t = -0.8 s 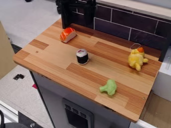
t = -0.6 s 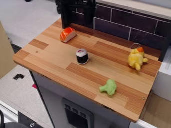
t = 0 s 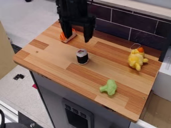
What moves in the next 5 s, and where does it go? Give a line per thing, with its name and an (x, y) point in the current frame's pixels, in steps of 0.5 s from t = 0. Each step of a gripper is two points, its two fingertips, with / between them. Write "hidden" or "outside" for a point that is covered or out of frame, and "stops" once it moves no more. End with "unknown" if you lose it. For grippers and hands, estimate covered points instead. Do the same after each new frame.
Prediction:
black and white sushi roll: (82, 57) (83, 57) (84, 57) (86, 57) (80, 47) (66, 35) (45, 28) (33, 36) (40, 50) (45, 50) (48, 50)
black robot gripper: (68, 38)/(87, 42) (69, 48)/(88, 53) (74, 56)/(91, 60) (79, 61)/(93, 66) (74, 52)/(87, 55) (60, 39)/(73, 42) (40, 33)/(53, 36) (29, 41)/(39, 44) (35, 54)/(46, 58) (39, 54)/(51, 58) (39, 55)/(53, 59)

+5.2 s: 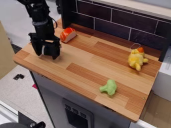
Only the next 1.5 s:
black robot gripper: (39, 56)/(54, 59) (48, 49)/(66, 52) (58, 42)/(77, 46) (66, 36)/(86, 40)

